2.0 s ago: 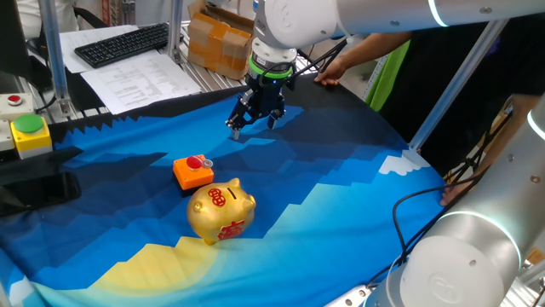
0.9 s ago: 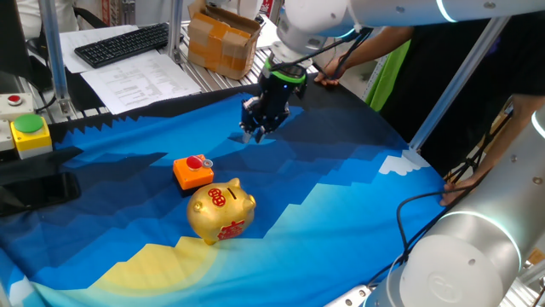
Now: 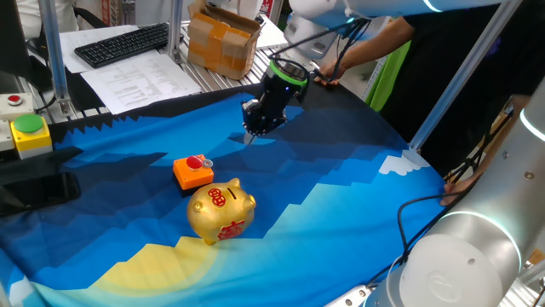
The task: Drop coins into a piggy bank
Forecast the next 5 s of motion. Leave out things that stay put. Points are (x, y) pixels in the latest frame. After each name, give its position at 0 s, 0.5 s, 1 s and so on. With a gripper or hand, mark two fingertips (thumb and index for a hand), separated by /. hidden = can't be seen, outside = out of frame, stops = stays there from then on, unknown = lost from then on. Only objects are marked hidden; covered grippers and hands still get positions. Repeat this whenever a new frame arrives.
gripper: (246, 143)/(246, 143) (238, 136)/(238, 136) (234, 143)/(239, 144) (228, 147)/(239, 152) (220, 147)/(232, 152) (218, 150)/(229, 156) (216, 154)/(227, 162) (211, 159)/(221, 167) (209, 162)/(218, 169) (208, 166)/(213, 171) (208, 166)/(213, 171)

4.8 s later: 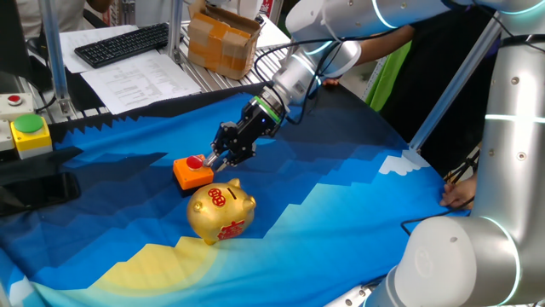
silver coin: (208, 163) (207, 163) (206, 158) (206, 152) (211, 151) (221, 156) (226, 165) (232, 174) (236, 176) (238, 178) (227, 159)
golden piggy bank: (221, 211) (221, 211) (221, 211) (221, 211) (221, 211) (221, 211) (221, 211) (221, 211) (212, 196) (205, 184) (196, 170)
orange box with red button: (193, 174) (193, 174) (193, 174) (193, 174) (193, 174) (193, 174) (193, 174) (193, 174) (189, 167) (185, 161) (177, 148)
blue patterned tablecloth: (233, 205) (233, 205) (233, 205) (233, 205) (233, 205) (233, 205) (233, 205) (233, 205) (230, 202) (227, 200) (224, 198)
human hand on the left: (318, 80)/(324, 84) (318, 80)/(324, 84) (317, 80)/(324, 84) (316, 80)/(323, 84) (315, 78)/(322, 83) (315, 72)/(318, 78) (313, 121)/(304, 120) (325, 130)/(311, 134) stops
human hand on the right: (445, 187)/(441, 204) (445, 187)/(441, 204) (445, 187)/(441, 204) (445, 187)/(441, 204) (447, 175)/(446, 190) (452, 145)/(459, 156) (341, 148)/(340, 160) (267, 200)/(247, 224) (246, 194)/(228, 216) (228, 189)/(213, 210) (233, 176)/(224, 196)
gripper: (207, 166)/(213, 170) (209, 166)/(211, 168) (207, 160)/(208, 161) (207, 151)/(208, 151) (211, 146)/(211, 146) (222, 151)/(223, 151) (225, 159)/(225, 159) (233, 171)/(233, 171) (235, 174)/(236, 174) (237, 174)/(237, 174) (226, 158)/(226, 158)

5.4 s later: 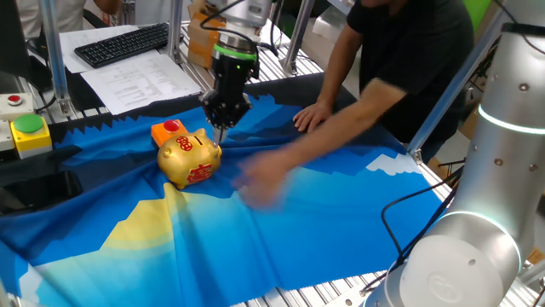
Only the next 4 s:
silver coin: (218, 144) (211, 137) (204, 133) (203, 135) (202, 138) (201, 140) hidden hidden hidden
human hand on the left: (323, 128)/(309, 132) (325, 110)/(309, 114) (330, 78)/(324, 80) stops
human hand on the right: (238, 165)/(233, 185) (315, 175)/(321, 198) (341, 97)/(347, 110) (347, 107)/(353, 118) (354, 120)/(361, 127) (359, 128)/(365, 133) stops
gripper: (217, 143)/(218, 143) (211, 135)/(212, 135) (206, 130)/(206, 130) (204, 134)/(204, 134) (202, 136)/(203, 136) (201, 137)/(201, 137) (200, 139)/(201, 139) (193, 139)/(207, 139) (199, 132)/(208, 132)

